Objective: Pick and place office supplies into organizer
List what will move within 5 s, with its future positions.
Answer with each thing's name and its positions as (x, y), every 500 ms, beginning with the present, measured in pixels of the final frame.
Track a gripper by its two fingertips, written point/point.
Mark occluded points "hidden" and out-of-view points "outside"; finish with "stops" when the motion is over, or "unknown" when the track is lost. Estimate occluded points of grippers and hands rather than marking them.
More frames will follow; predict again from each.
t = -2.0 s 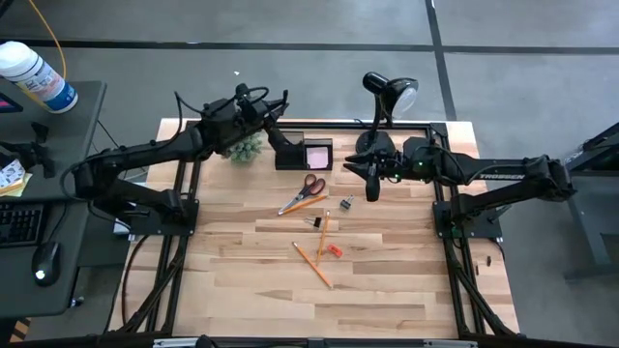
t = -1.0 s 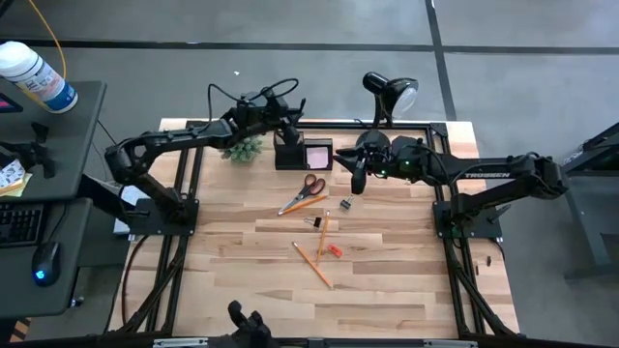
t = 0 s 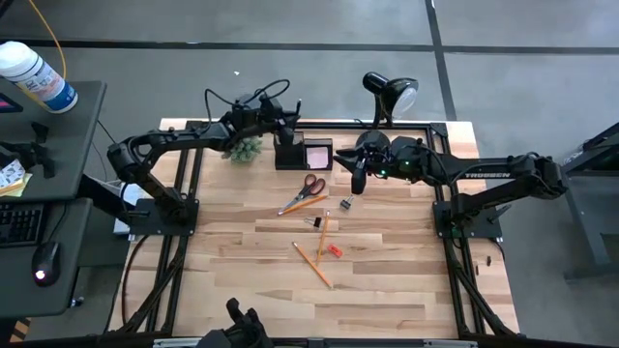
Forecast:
robot's left gripper: (299, 115)/(300, 116) (298, 121)/(299, 123) (296, 122)/(297, 123) (290, 127)/(291, 128) (289, 127)/(290, 129) (289, 126)/(291, 130) (287, 123)/(293, 133) (304, 143)/(305, 151) (312, 194)/(311, 204) (314, 206)/(312, 216) (311, 210)/(309, 220)
robot's right gripper: (333, 157)/(335, 152) (333, 157)/(335, 153) (333, 157)/(335, 152) (333, 155)/(335, 151) (333, 155)/(335, 151) (333, 157)/(335, 152) (333, 157)/(335, 153) (346, 173)/(348, 168) (361, 196)/(360, 191) (353, 199)/(352, 196) (351, 205)/(348, 202)

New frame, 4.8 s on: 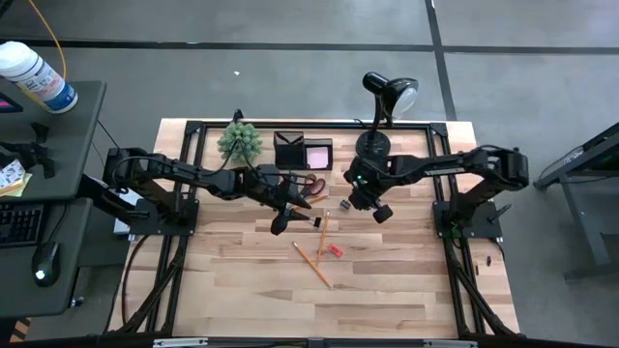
silver-handled binder clip: (346, 203) (346, 203) (346, 203) (346, 203) (346, 204) (346, 199) (345, 193) (344, 188) (343, 184) (337, 180) (326, 175)
robot's left gripper: (311, 210)/(309, 219) (311, 211)/(309, 220) (310, 211)/(308, 221) (310, 211)/(309, 220) (310, 211)/(309, 220) (311, 209)/(310, 218) (321, 200)/(319, 210) (328, 179)/(328, 190) (331, 148)/(335, 160) (316, 158)/(318, 169) (314, 173)/(315, 179)
robot's right gripper: (354, 207)/(352, 204) (349, 204)/(347, 201) (345, 196)/(343, 193) (346, 200)/(344, 196) (347, 202)/(345, 200) (348, 195)/(348, 195) (348, 188)/(348, 188) (357, 188)/(357, 188) (347, 182)/(347, 182) (341, 180)/(341, 180) (328, 177)/(328, 177)

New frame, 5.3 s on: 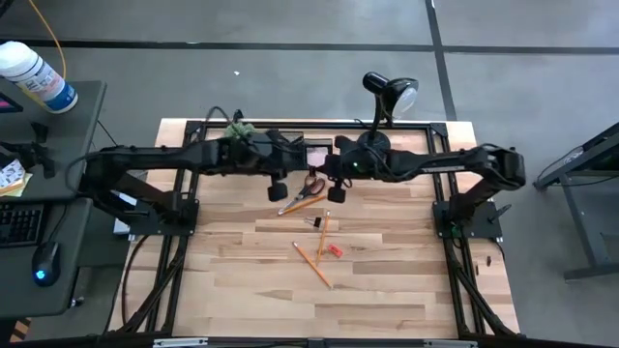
robot's left gripper: (300, 164)/(300, 167) (292, 151)/(292, 152) (285, 123)/(285, 123) (284, 121)/(284, 121) (282, 118)/(282, 118) (281, 114)/(281, 115) (281, 113)/(281, 114) (283, 109)/(283, 109) stops
robot's right gripper: (315, 169)/(315, 169) (297, 161)/(297, 161) (292, 161)/(292, 161) (285, 159)/(285, 159) (283, 163)/(283, 163) (285, 153)/(285, 153) stops

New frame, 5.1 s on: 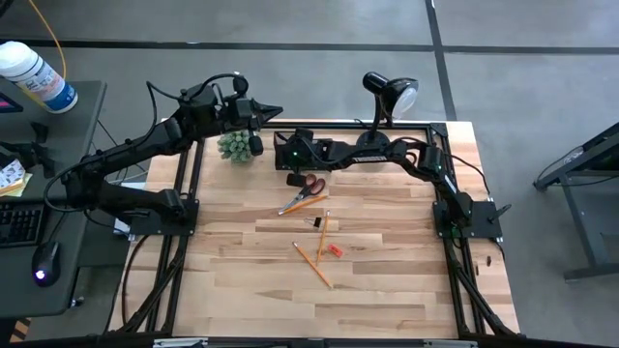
robot's left gripper: (282, 108)/(282, 109) (280, 123)/(280, 123) (280, 160)/(280, 160) (265, 191)/(265, 191) (260, 189)/(260, 189) (260, 189)/(260, 189) (260, 189)/(260, 189) (260, 189)/(260, 189) (258, 189)/(258, 190) (251, 185)/(251, 185) (252, 182)/(252, 182)
robot's right gripper: (286, 158)/(287, 153) (298, 169)/(298, 164) (311, 202)/(312, 198) (310, 212)/(311, 208) (310, 219)/(311, 214) (309, 219)/(310, 216) (312, 221)/(313, 217) (312, 219)/(312, 219) (300, 184)/(300, 184) (292, 154)/(292, 154) (290, 155)/(290, 155)

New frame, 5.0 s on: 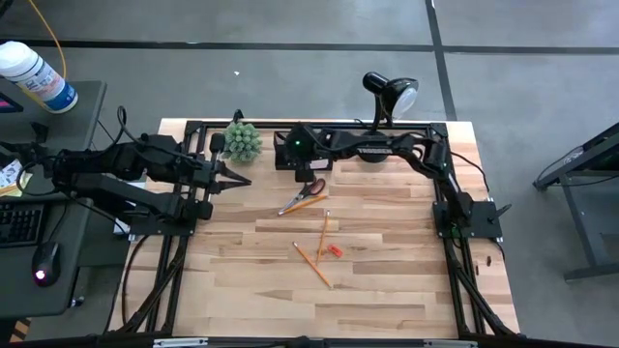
robot's left gripper: (252, 182)/(252, 182) (252, 180)/(252, 180) (252, 180)/(252, 180) (251, 184)/(251, 184) (249, 187)/(249, 187) (261, 202)/(261, 202) (269, 206)/(269, 207) (282, 193)/(282, 194) (289, 198)/(289, 198) (289, 197)/(289, 197) (291, 202)/(291, 203)
robot's right gripper: (290, 155)/(290, 155) (288, 152)/(288, 151) (288, 154)/(287, 150) (280, 164)/(280, 162) (309, 201)/(309, 201) (330, 206)/(330, 206) (364, 213)/(364, 212) (380, 217)/(380, 217) (381, 224)/(381, 224) (379, 226)/(379, 225) (367, 227)/(367, 226)

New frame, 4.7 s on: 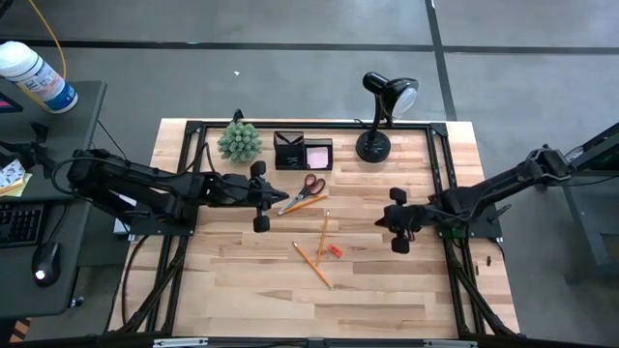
robot's left gripper: (289, 197)/(289, 197) (293, 207)/(293, 207) (300, 208)/(300, 208) (292, 211)/(293, 217) (291, 208)/(291, 218) (288, 206)/(290, 215) (289, 208)/(290, 216) (287, 209)/(289, 218) (294, 210)/(295, 218) (277, 207)/(277, 216) (277, 206)/(278, 215)
robot's right gripper: (374, 225)/(374, 224) (364, 228)/(364, 228) (361, 226)/(361, 226) (360, 225)/(360, 225) (360, 224)/(360, 224) (360, 223)/(360, 223) stops

